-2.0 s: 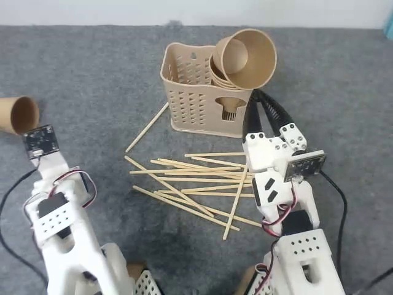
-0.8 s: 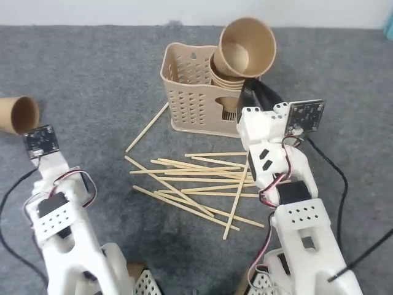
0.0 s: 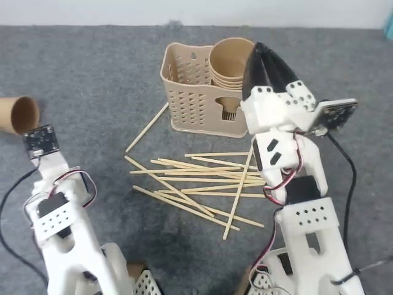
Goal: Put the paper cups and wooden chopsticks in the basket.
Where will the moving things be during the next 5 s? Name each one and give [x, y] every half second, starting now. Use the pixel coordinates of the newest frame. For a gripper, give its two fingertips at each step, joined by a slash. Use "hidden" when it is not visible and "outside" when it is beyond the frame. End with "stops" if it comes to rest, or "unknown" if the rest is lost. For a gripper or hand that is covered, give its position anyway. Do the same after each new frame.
brown paper cup: [15, 115] [15, 115] [15, 115] [15, 115] [15, 115] [15, 115] [15, 115] [15, 115] [12, 111] [17, 112] [33, 126]
left gripper: [61, 181]/[68, 179] [61, 181]/[68, 179] [61, 181]/[68, 179] [61, 181]/[67, 179] [49, 176]/[56, 174] [28, 163]/[36, 158] [5, 140]/[15, 129] [0, 132]/[14, 117] [0, 125]/[9, 115] [1, 125]/[10, 117] [8, 132]/[25, 123]
right gripper: [257, 44]/[261, 43] [242, 56]/[246, 55] [251, 50]/[255, 49] [259, 90]/[264, 89] [270, 151]/[274, 150] [277, 186]/[282, 185] [274, 194]/[279, 193] stops

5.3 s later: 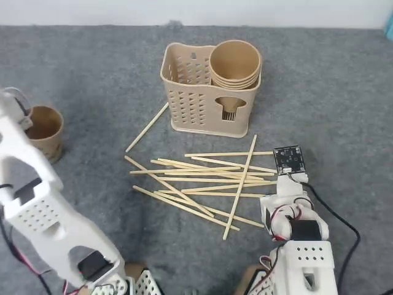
brown paper cup: [43, 133] [43, 133] [39, 136] [36, 138] [35, 139] [34, 140] [42, 125] [64, 90] [85, 55] [130, 28] [196, 18]
left gripper: [12, 135]/[34, 127] [12, 136]/[38, 129] [14, 132]/[43, 121] [17, 127]/[49, 112] [36, 138]/[67, 129] [43, 140]/[60, 135] [54, 125]/[61, 122] [77, 90]/[84, 87] [101, 55]/[108, 52] [143, 26]/[151, 24] [203, 13]/[210, 13]

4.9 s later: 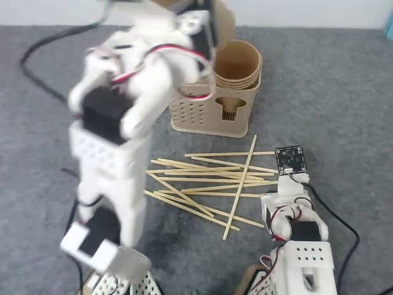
brown paper cup: [193, 15] [208, 29] [221, 41] [226, 49] [231, 57] [235, 61] stops
left gripper: [200, 9]/[207, 9] [217, 29]/[224, 29] [224, 47]/[233, 48] [188, 60]/[206, 61] [152, 72]/[179, 74] [127, 93]/[154, 98] [124, 116]/[142, 125] [127, 122]/[144, 129] [126, 122]/[143, 127] [124, 123]/[141, 125] [130, 130]/[144, 132]

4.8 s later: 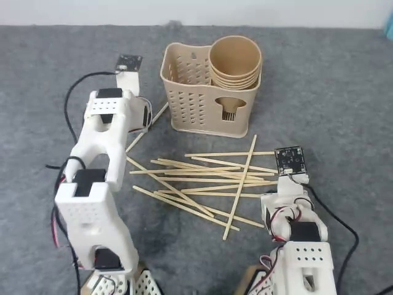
wooden chopstick: [151, 123] [151, 122] [152, 121] [149, 118] [135, 113] [96, 93] [93, 63] [127, 45] [161, 37] [184, 48] [184, 62]
left gripper: [128, 130]/[144, 132] [133, 132]/[144, 133] [141, 132]/[146, 134] [134, 136]/[139, 138] [121, 136]/[125, 138] [93, 119]/[98, 118] [92, 87]/[97, 87] [124, 53]/[130, 52] [158, 36]/[164, 36] [182, 46]/[194, 47] [164, 56]/[189, 57]

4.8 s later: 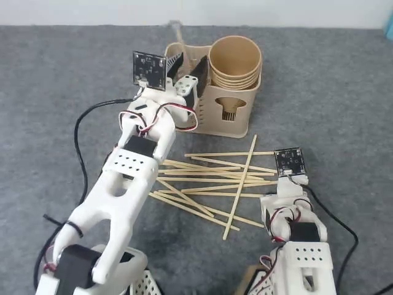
wooden chopstick: [187, 57] [181, 71] stops
wooden chopstick: [240, 187] [240, 187] [240, 187] [240, 187] [240, 187] [240, 187] [241, 188] [246, 163] [255, 107] [268, 32] [216, 25]
left gripper: [183, 52]/[206, 55] [136, 61]/[164, 59] [73, 127]/[96, 118] [87, 152]/[109, 146] [95, 154]/[117, 149] [96, 157]/[119, 151] [95, 155]/[117, 149] stops
right gripper: [273, 198]/[278, 197] [274, 197]/[279, 196] [279, 195]/[286, 195] [283, 172]/[297, 175] [254, 152]/[273, 154] [243, 163]/[260, 166] [245, 163]/[250, 165] [250, 137]/[255, 137] [261, 82]/[268, 83] [278, 9]/[287, 10] [223, 0]/[231, 0]

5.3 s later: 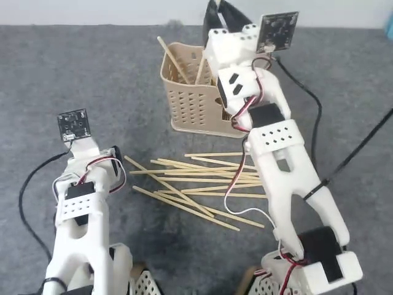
wooden chopstick: [207, 43] [208, 69] stops
wooden chopstick: [169, 186] [169, 186] [169, 186] [169, 186] [170, 186] [172, 187] [171, 178] [165, 134] [166, 96] [178, 65] [187, 40]
wooden chopstick: [185, 170] [185, 170] [185, 170] [185, 170] [185, 170] [185, 170] [186, 168] [190, 156] [192, 149] stops
wooden chopstick: [214, 194] [214, 194] [214, 194] [214, 194] [213, 198] [213, 201] stops
wooden chopstick: [236, 186] [236, 186] [236, 186] [236, 186] hidden hidden hidden hidden [229, 205] stops
left gripper: [95, 153]/[116, 147] [95, 153]/[116, 147] [95, 153]/[116, 147] [93, 153]/[114, 147] [83, 153]/[104, 145] [74, 153]/[94, 143] [66, 152]/[85, 142] stops
right gripper: [212, 0]/[221, 0] [206, 14]/[230, 10] [208, 116]/[226, 107] [207, 198]/[221, 185] [199, 198]/[209, 189] [190, 199]/[197, 192] [183, 192]/[188, 189] [183, 158]/[187, 154] [183, 120]/[187, 116] [184, 75]/[189, 72] [185, 40]/[191, 37]

